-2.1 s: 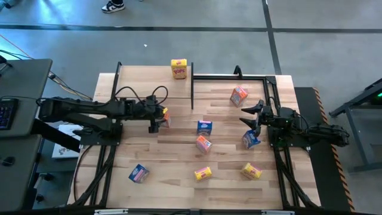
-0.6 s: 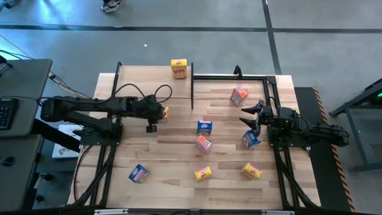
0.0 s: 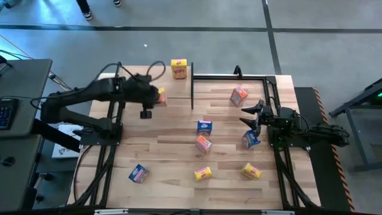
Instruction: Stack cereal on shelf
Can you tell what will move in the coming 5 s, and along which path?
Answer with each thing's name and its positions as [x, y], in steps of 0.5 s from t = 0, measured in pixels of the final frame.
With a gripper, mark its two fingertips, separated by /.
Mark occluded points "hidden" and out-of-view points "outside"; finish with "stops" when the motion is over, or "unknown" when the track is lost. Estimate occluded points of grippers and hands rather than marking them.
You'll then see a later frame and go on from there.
orange cereal box: [159, 98] [158, 86] [156, 73] [155, 67] stops
robot's left gripper: [160, 94]/[160, 101] [153, 68]/[153, 75] [155, 64]/[155, 70] [155, 63]/[155, 69] [156, 66]/[156, 71] [157, 67]/[157, 72] [157, 65]/[157, 73] [155, 62]/[156, 71] [151, 57]/[152, 66] [144, 53]/[148, 63] [154, 65]/[157, 75]

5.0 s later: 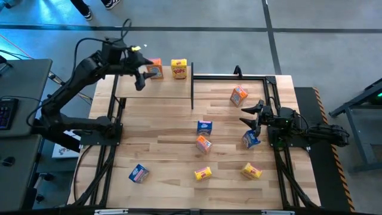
robot's left gripper: [154, 65]/[157, 75] [164, 81]/[165, 91] [180, 98]/[179, 109] [184, 120]/[180, 130] [185, 134]/[182, 144] [186, 131]/[184, 142] [186, 129]/[185, 140] [180, 121]/[179, 132] [169, 115]/[169, 126] stops
robot's right gripper: [239, 118]/[241, 110] [239, 118]/[241, 110] [239, 118]/[241, 110] [239, 118]/[241, 110] [240, 118]/[241, 109] [241, 113]/[243, 105] [248, 107]/[250, 97] [246, 103]/[249, 95] [239, 108]/[242, 100] [237, 123]/[243, 116] [246, 133]/[255, 126]

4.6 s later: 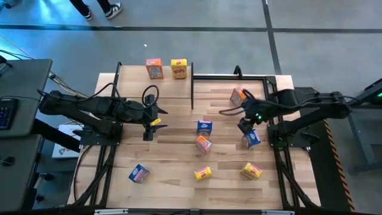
robot's left gripper: [168, 114]/[168, 125] [168, 114]/[168, 125] [168, 114]/[168, 125] [168, 113]/[168, 125] [170, 113]/[170, 124] [170, 113]/[170, 124] [170, 113]/[169, 124] [170, 113]/[169, 124] [170, 113]/[170, 124] [168, 102]/[171, 112] [168, 100]/[171, 111]
robot's right gripper: [238, 125]/[245, 118] [247, 134]/[256, 128] [250, 140]/[260, 134] [249, 141]/[258, 134] [252, 133]/[261, 127] [251, 137]/[261, 132] [250, 140]/[259, 135] [249, 141]/[258, 137] [250, 141]/[257, 137] stops

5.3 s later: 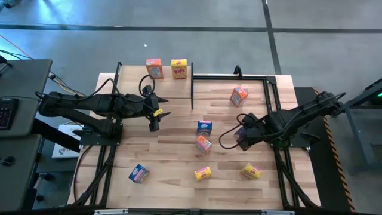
blue cereal box: [242, 136] [233, 131] [224, 127] [215, 125] [208, 124] [202, 132] [196, 139] [192, 142] [190, 143] [187, 144] [186, 144]
robot's left gripper: [168, 101]/[171, 112] [169, 102]/[171, 113] [169, 102]/[172, 113] [175, 106]/[175, 117] [178, 107]/[179, 118] [183, 115]/[183, 126] [181, 123]/[180, 134] [183, 130]/[181, 141] [184, 132]/[182, 143] stops
robot's right gripper: [246, 138]/[252, 133] [239, 131]/[245, 126] [229, 128]/[233, 122] [218, 127]/[221, 120] [211, 125]/[213, 117] [205, 134]/[206, 127] [198, 140]/[199, 132] [194, 143]/[195, 135] [192, 143]/[193, 136] [190, 144]/[190, 137] [187, 143]/[188, 136]

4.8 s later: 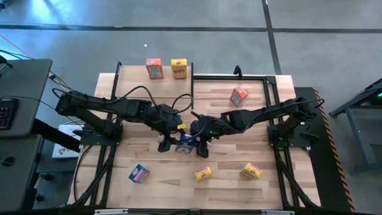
blue cereal box: [186, 144] [187, 144] [187, 144] [187, 144] [187, 144] [187, 144] [187, 144] [187, 143] [181, 139] [172, 125] [159, 110]
robot's left gripper: [185, 134]/[183, 144] [184, 134]/[181, 144] [184, 133]/[182, 143] [184, 133]/[182, 143] [183, 135]/[182, 141] [183, 135]/[182, 141] [183, 135]/[182, 142] [183, 135]/[181, 142] [178, 132]/[177, 138] [166, 118]/[165, 125] [152, 103]/[153, 109]
robot's right gripper: [188, 144]/[189, 137] [187, 143]/[187, 136] [186, 144]/[187, 137] [185, 143]/[185, 136] [185, 143]/[185, 136] [185, 143]/[185, 136] [184, 144]/[185, 136] [184, 143]/[185, 135] [185, 141]/[185, 130] [199, 132]/[198, 121] [216, 126]/[216, 115]

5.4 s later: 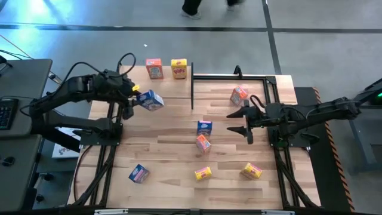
blue cereal box: [150, 100] [143, 94] [139, 87] [134, 82] [131, 77] [132, 75] stops
robot's left gripper: [142, 95]/[144, 101] [136, 89]/[138, 95] [133, 85]/[135, 91] [127, 77]/[130, 83] [123, 73]/[126, 79] [128, 70]/[130, 77] stops
robot's right gripper: [227, 128]/[226, 117] [236, 129]/[235, 120] [239, 131]/[238, 121] stops

